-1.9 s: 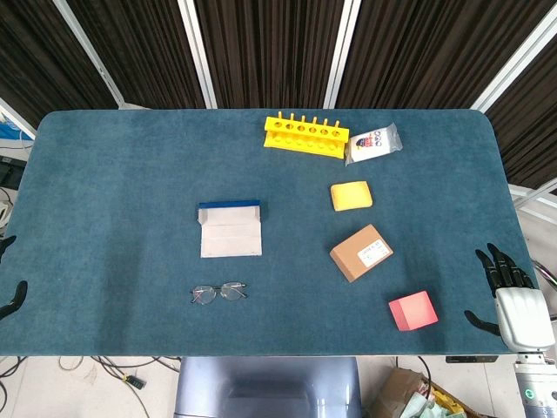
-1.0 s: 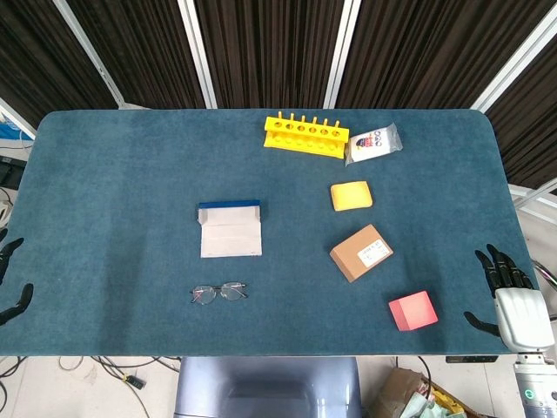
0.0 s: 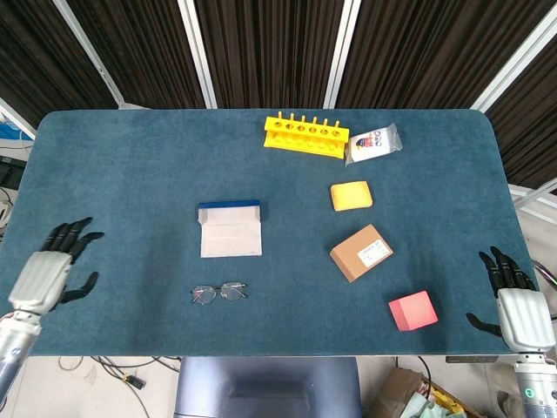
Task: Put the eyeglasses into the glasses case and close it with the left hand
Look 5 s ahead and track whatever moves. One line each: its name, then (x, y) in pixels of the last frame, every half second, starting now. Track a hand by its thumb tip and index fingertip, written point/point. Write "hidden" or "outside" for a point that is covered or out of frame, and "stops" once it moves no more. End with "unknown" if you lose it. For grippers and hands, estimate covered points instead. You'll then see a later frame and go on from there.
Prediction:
wire-frame eyeglasses: (218, 293) (218, 293) (218, 293) (218, 293) (218, 293) (218, 293) (218, 292) (218, 292) (217, 292) (216, 292) (215, 281)
left robot hand: (96, 273)/(104, 234) (137, 263)/(146, 239) (177, 275)/(185, 255) (198, 283)/(204, 266) (208, 290)/(212, 276) (213, 292)/(216, 282) (214, 292)/(216, 283) (215, 291)/(217, 285) (215, 291)/(217, 286) (214, 292)/(217, 287) (214, 282)/(216, 277)
human hand: outside outside outside outside outside outside outside (553, 242)/(546, 246) (554, 259)/(546, 263) (549, 273)/(542, 278) (544, 271)/(538, 276)

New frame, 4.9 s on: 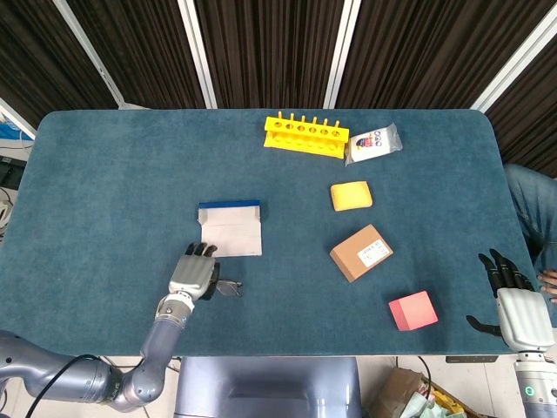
wire-frame eyeglasses: (215, 286) (218, 262) (221, 244) (225, 235) (229, 231) (231, 228) stops
left robot hand: (213, 286)/(215, 281) (217, 266)/(218, 260) (219, 248)/(220, 242) (221, 239)/(224, 232) (225, 235)/(228, 229) (229, 232)/(231, 226) (229, 232)/(231, 224) (230, 232)/(232, 220) (233, 233)/(235, 213) (228, 233)/(230, 204) (227, 248)/(230, 215)

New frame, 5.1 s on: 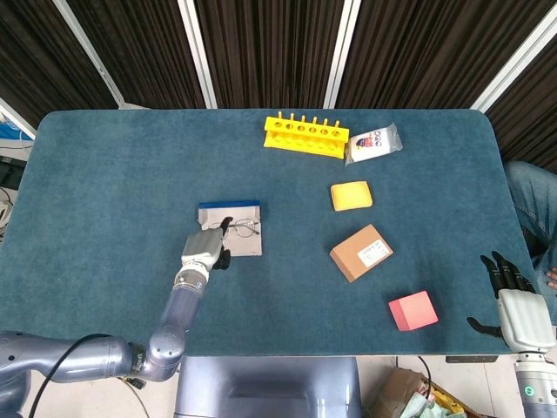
wire-frame eyeglasses: (232, 228) (232, 228) (232, 228) (232, 228) (232, 228) (231, 227) (229, 223) (228, 221) (227, 218) (225, 213) (225, 212)
left robot hand: (228, 253)/(231, 219) (225, 260)/(231, 227) (222, 259)/(227, 226) (224, 260)/(228, 227) (226, 259)/(230, 228) (225, 257)/(229, 225) (224, 252)/(226, 220) (223, 250)/(226, 219) (222, 247)/(225, 216) (219, 242)/(222, 210) (221, 240)/(224, 208)

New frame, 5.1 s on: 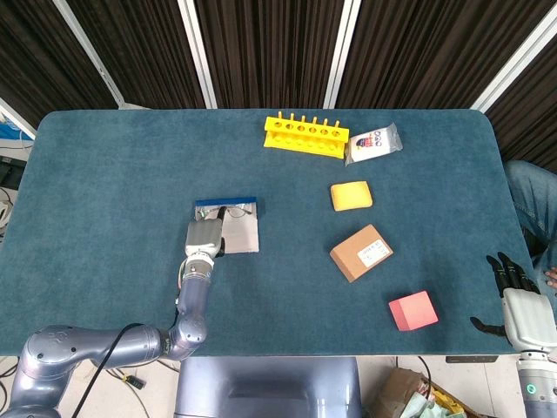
blue folding glasses case with pale lining: (227, 226) (227, 226) (227, 226) (227, 226) (227, 226) (227, 226) (227, 225) (227, 224) (228, 221) (228, 216) (227, 209)
left robot hand: (222, 239)/(225, 207) (231, 241)/(235, 219) (226, 257)/(232, 220) (222, 263)/(230, 219) (221, 264)/(231, 223) (221, 262)/(232, 221) (221, 257)/(232, 219) (222, 253)/(232, 220) (223, 249)/(231, 219) (224, 241)/(230, 215) (220, 231)/(224, 209)

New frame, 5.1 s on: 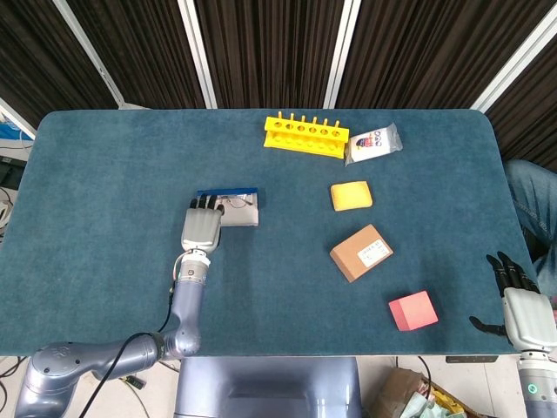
wire-frame eyeglasses: (226, 202) (226, 202) (226, 202) (226, 202) (226, 202) (226, 202) (228, 210) (224, 217) (217, 226) hidden hidden
blue folding glasses case with pale lining: (227, 207) (227, 209) (227, 209) (227, 207) (227, 206) (227, 206) (228, 213) (225, 219) (218, 226) (222, 225) (225, 225)
left robot hand: (218, 229)/(223, 208) (218, 231)/(222, 215) (220, 231)/(225, 219) (218, 228)/(222, 218) (218, 226)/(221, 217) (218, 225)/(221, 216) (218, 225)/(221, 216) (208, 228)/(211, 219) (200, 230)/(204, 220) (209, 223)/(212, 210) (212, 220)/(215, 206)

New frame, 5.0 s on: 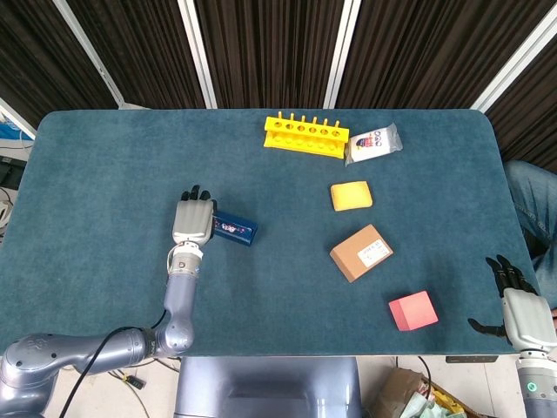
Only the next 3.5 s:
left robot hand: (212, 220)/(215, 206) (213, 220)/(217, 205) (215, 218)/(218, 203) (217, 216)/(219, 200) (217, 215)/(218, 193) (222, 213)/(225, 175) (214, 215)/(221, 171) (139, 240)/(144, 190)
right robot hand: (468, 320)/(486, 259) (468, 320)/(486, 259) (469, 320)/(486, 259) (469, 320)/(486, 259) (469, 321)/(486, 260) (468, 321)/(486, 260) (469, 319)/(487, 258) (463, 313)/(478, 250)

